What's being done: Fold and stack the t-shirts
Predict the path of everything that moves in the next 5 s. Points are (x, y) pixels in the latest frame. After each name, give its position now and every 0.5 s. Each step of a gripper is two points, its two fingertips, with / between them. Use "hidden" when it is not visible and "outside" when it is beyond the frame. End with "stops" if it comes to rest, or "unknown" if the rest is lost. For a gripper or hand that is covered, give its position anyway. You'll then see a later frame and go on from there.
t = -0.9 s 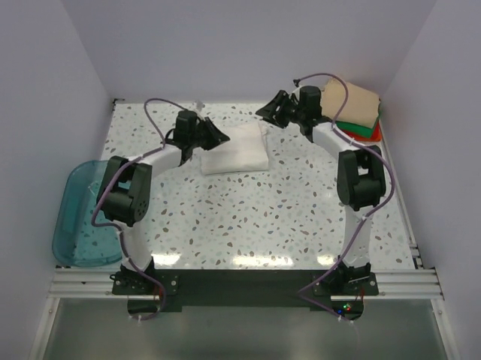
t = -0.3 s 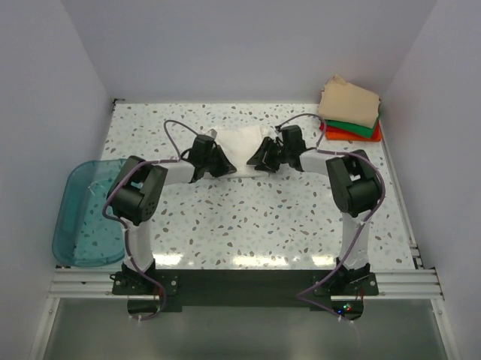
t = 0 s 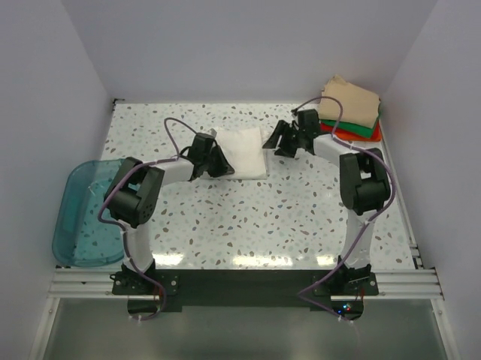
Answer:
white folded t-shirt: (237, 155) (237, 155) (237, 155) (244, 152) (262, 144) (295, 124) (312, 115) (322, 105) (330, 87) (339, 86) (351, 103)
robot's left gripper: (232, 171)/(233, 170) (232, 167)/(233, 166) (230, 166)/(232, 166) (226, 161)/(228, 160) (219, 157)/(220, 157) (213, 171)/(215, 171) (209, 173)/(211, 173) (209, 177)/(210, 177) (209, 179)/(210, 179) stops
robot's right gripper: (263, 147)/(274, 153) (257, 145)/(271, 149) (251, 149)/(264, 151) (255, 152)/(256, 152) (288, 138)/(289, 138) (312, 104)/(313, 104) (326, 96)/(326, 96) (334, 85)/(334, 85) (340, 72)/(340, 72) (366, 70)/(367, 70) (363, 77)/(389, 79)

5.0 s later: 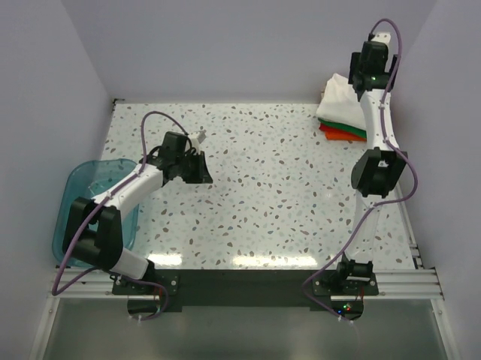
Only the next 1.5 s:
robot's left gripper: (210, 181)/(212, 181) (209, 179)/(212, 179) (194, 180)/(199, 181) (188, 181)/(193, 181)
robot's right gripper: (362, 77)/(389, 79) (339, 91)/(365, 97) (300, 160)/(324, 164) (301, 176)/(325, 180)

